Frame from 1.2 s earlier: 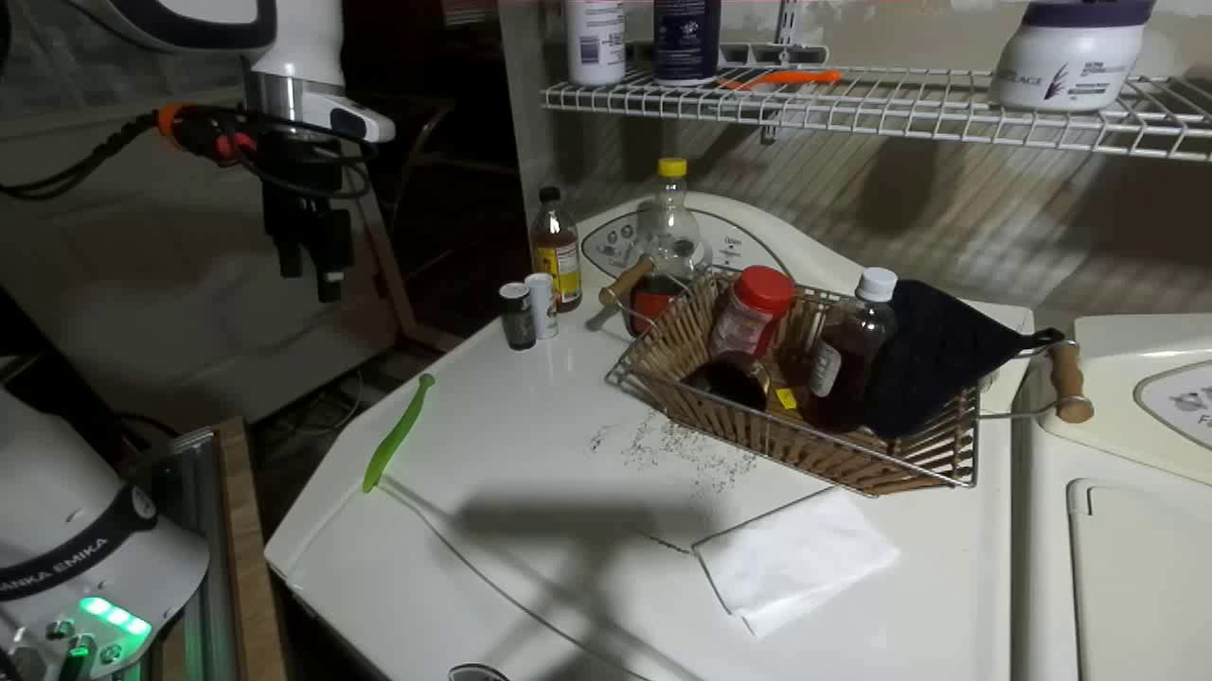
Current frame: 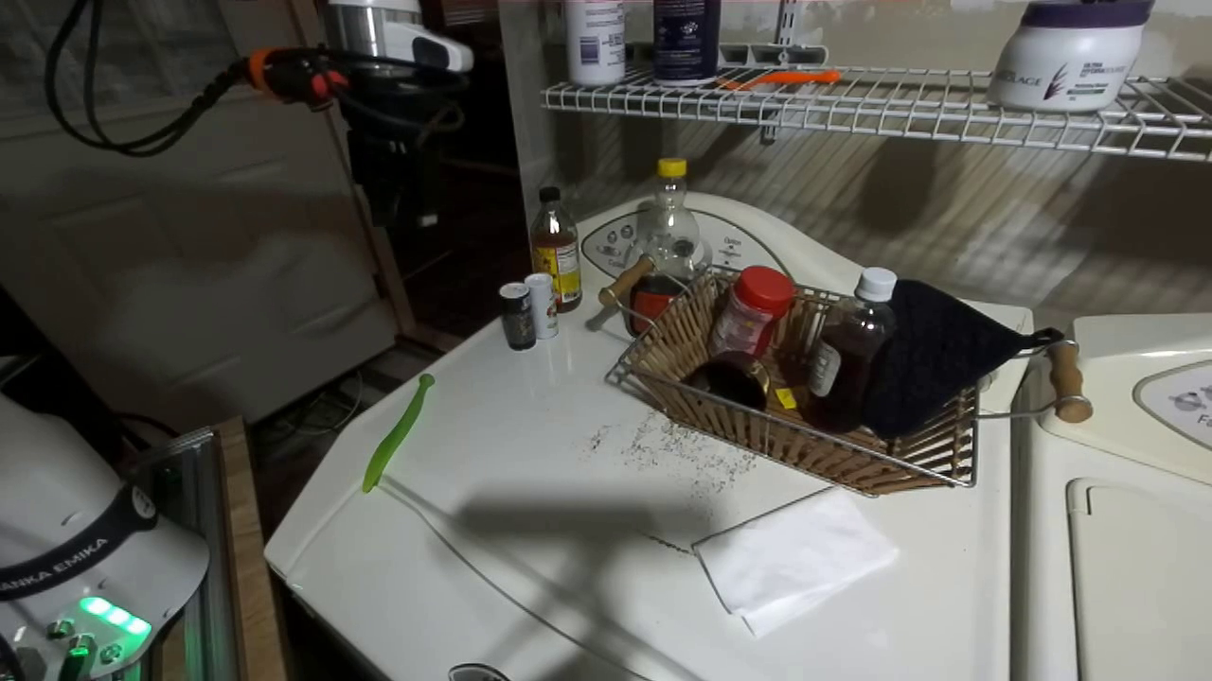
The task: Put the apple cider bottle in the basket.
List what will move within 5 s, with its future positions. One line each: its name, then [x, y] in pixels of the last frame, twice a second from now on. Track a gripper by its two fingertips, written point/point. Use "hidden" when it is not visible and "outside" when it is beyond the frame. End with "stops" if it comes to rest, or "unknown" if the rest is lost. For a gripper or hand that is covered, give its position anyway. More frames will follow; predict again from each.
apple cider bottle with yellow label: [555, 253] [555, 253] [555, 253] [555, 253] [555, 253] [555, 253] [553, 253] [553, 251] [553, 248] [546, 214] [554, 195]
gripper: [425, 247]/[387, 229] [519, 188]/[477, 177] [537, 193]/[495, 183] [557, 192]/[515, 181] [572, 199]/[533, 186] [564, 204]/[538, 194] [560, 206]/[537, 198] [558, 205]/[542, 201] [556, 199]/[541, 195] [546, 149]/[531, 146] [536, 113]/[523, 109]

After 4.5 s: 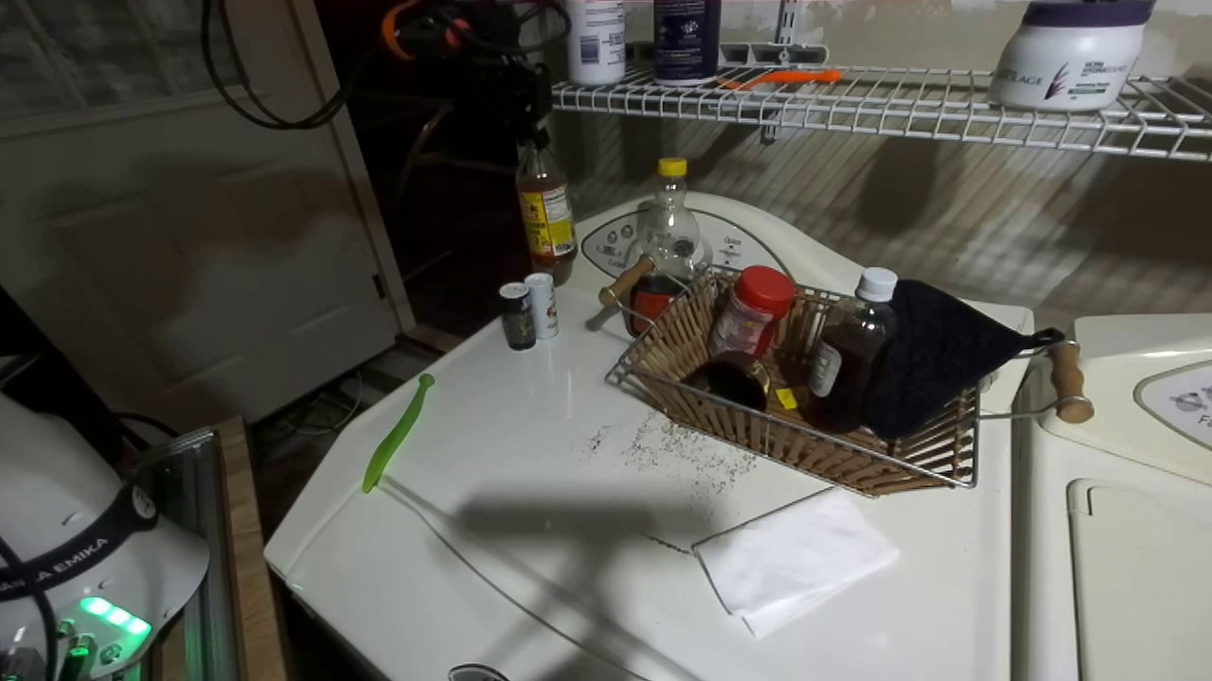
apple cider bottle with yellow label: [545, 212] [554, 193] [584, 186] [671, 221] [747, 270] [786, 299] [826, 327] [835, 357] [816, 373] [803, 369] [795, 363]
gripper: [545, 146]/[530, 143] [537, 112]/[524, 107] [581, 104]/[570, 96] [682, 124]/[670, 112] [785, 183]/[773, 164] [874, 232]/[859, 209] [899, 252]/[886, 229] [882, 294]/[871, 272] [858, 317]/[848, 296] [863, 300]/[846, 273] [836, 260]/[801, 219]

